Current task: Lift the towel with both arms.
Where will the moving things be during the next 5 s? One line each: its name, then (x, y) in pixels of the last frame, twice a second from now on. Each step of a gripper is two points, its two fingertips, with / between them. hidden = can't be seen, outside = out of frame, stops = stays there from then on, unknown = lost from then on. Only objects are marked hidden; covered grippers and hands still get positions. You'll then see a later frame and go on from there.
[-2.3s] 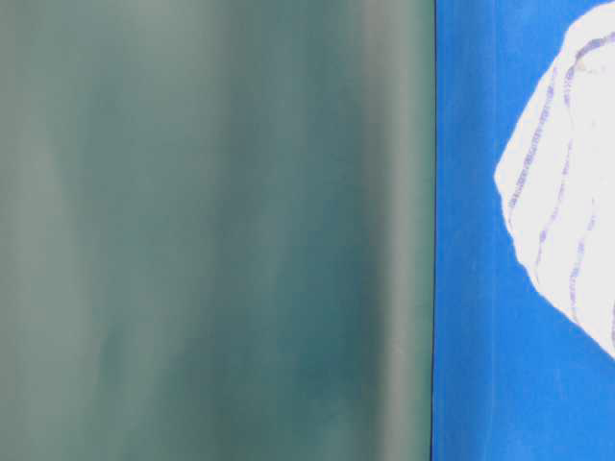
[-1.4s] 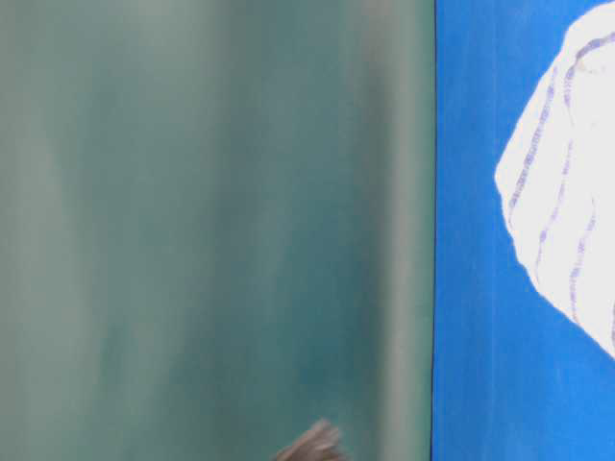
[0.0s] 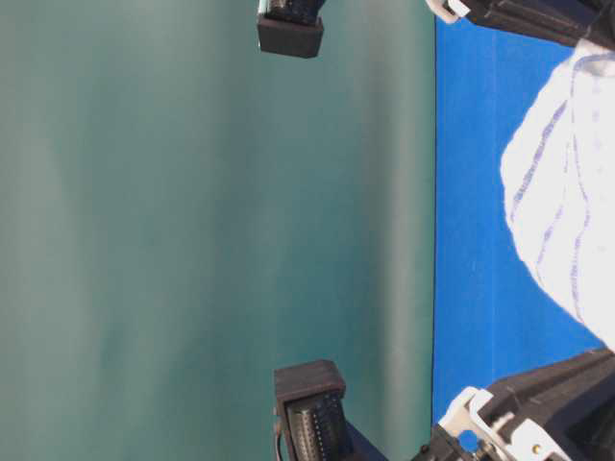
white towel with blue stripes: (575, 190) (497, 213) (277, 247) (81, 270) (44, 277) (363, 294) (545, 295) (555, 293) stops
left gripper: (611, 352)/(613, 357) (484, 373)/(491, 378) (194, 405)/(204, 412) (31, 426)/(41, 433) outside outside (94, 389)/(110, 397) (330, 387)/(366, 416) (477, 394)/(510, 431) (590, 402)/(613, 443) (588, 424)/(613, 430)
right gripper: (611, 50)/(613, 42) (477, 67)/(484, 58) (194, 97)/(201, 89) (42, 110)/(49, 103) outside outside (82, 118)/(92, 110) (278, 144)/(289, 136) (440, 155)/(450, 143) (580, 161)/(591, 143) (569, 160)/(581, 144)

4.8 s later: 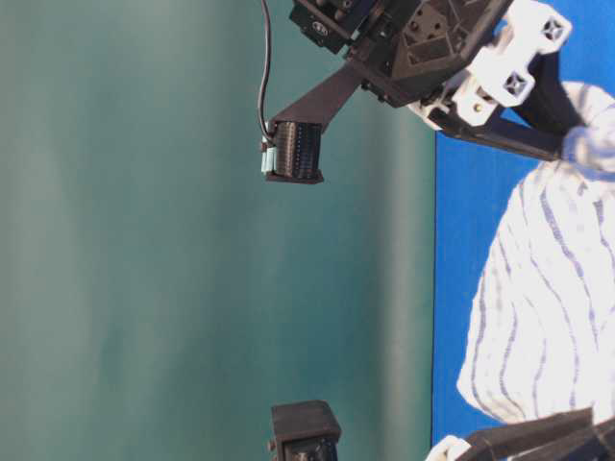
white towel with blue stripes: (553, 290) (552, 290) (438, 298) (261, 289) (137, 287) (194, 277) (425, 252) (536, 255) stops
left gripper: (591, 413)/(613, 423) (584, 439)/(613, 440) (360, 374)/(369, 380) outside outside outside outside (161, 335)/(174, 342) (282, 360)/(307, 374) (429, 385)/(470, 404) (525, 396)/(578, 411)
right gripper: (575, 159)/(588, 142) (562, 161)/(572, 146) (309, 155)/(317, 142) outside outside outside outside (140, 125)/(149, 118) (278, 129)/(287, 122) (444, 136)/(452, 128) (549, 143)/(557, 133)

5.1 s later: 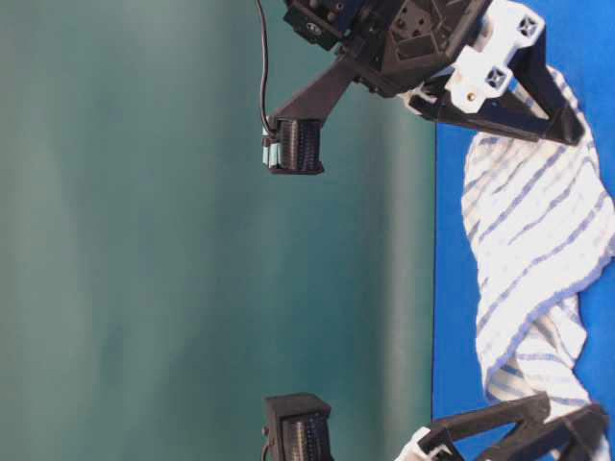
white towel with blue stripes: (536, 255) (534, 260) (454, 264) (277, 268) (138, 269) (225, 233) (371, 188) (463, 182) (526, 187) stops
left gripper: (547, 399)/(603, 413) (564, 401)/(580, 409) (411, 393)/(419, 401) (159, 390)/(167, 398) outside outside outside outside (180, 358)/(198, 365) (338, 344)/(383, 347) (496, 330)/(568, 330)
right gripper: (574, 145)/(581, 134) (556, 146)/(563, 136) (368, 149)/(375, 140) (114, 131)/(122, 121) outside outside outside outside (163, 84)/(173, 76) (324, 74)/(345, 67) (485, 65)/(517, 59)

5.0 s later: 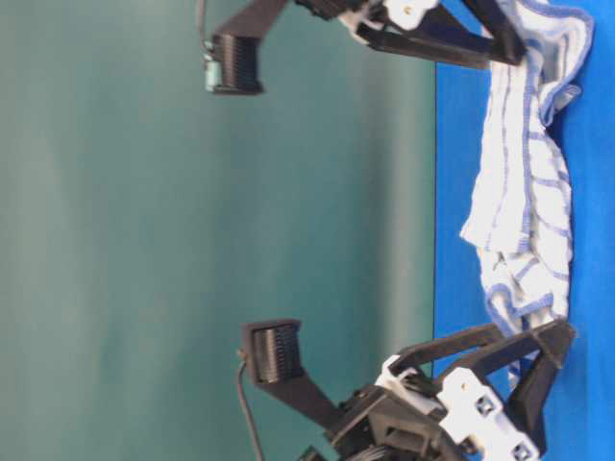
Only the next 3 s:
white towel with blue stripes: (526, 187) (526, 185) (487, 200) (321, 233) (219, 253) (216, 260) (213, 266)
left gripper: (500, 329)/(572, 329) (534, 323)/(560, 329) (473, 328)/(480, 336) (282, 359)/(288, 366) outside outside outside
right gripper: (488, 64)/(521, 59) (517, 70)/(532, 62) (462, 88)/(470, 80) (276, 112)/(284, 104) outside outside outside

